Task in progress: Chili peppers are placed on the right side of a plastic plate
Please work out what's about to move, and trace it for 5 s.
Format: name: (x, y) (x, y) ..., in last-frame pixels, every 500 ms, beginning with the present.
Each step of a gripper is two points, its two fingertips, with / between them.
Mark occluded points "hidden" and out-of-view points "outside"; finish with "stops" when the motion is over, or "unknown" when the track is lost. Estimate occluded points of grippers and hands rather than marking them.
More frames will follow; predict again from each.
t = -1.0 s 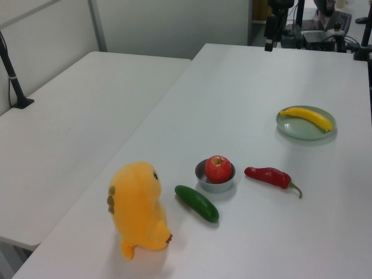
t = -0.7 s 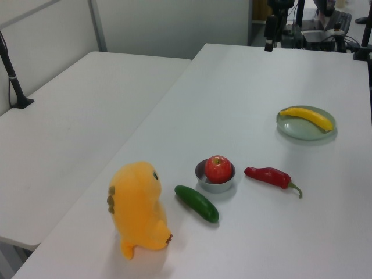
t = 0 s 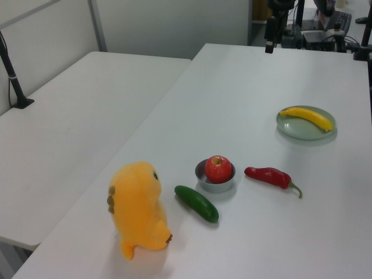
red chili pepper: (272, 178) (272, 178) (272, 178) (272, 178) (272, 178) (272, 178) (272, 178) (273, 178) (276, 157) (288, 106) (299, 67)
gripper: (277, 44)/(269, 53) (278, 62)/(272, 72) (280, 80)/(277, 92) (282, 92)/(280, 104) (281, 119)/(279, 134) (268, 146)/(262, 161) (274, 159)/(268, 177) (273, 171)/(271, 180) (273, 159)/(270, 168) (285, 104)/(282, 111) (300, 58)/(298, 64)

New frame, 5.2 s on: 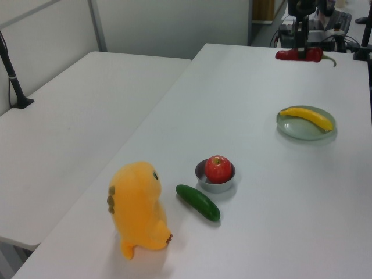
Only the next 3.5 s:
red chili pepper: (303, 56) (306, 63) (318, 89) (318, 99) stops
gripper: (304, 52)/(303, 57) (307, 59)/(306, 63) (319, 86)/(319, 91) (318, 90)/(318, 97) (317, 77)/(316, 87) (308, 37)/(296, 42) (299, 35)/(286, 41) (284, 39)/(275, 47)

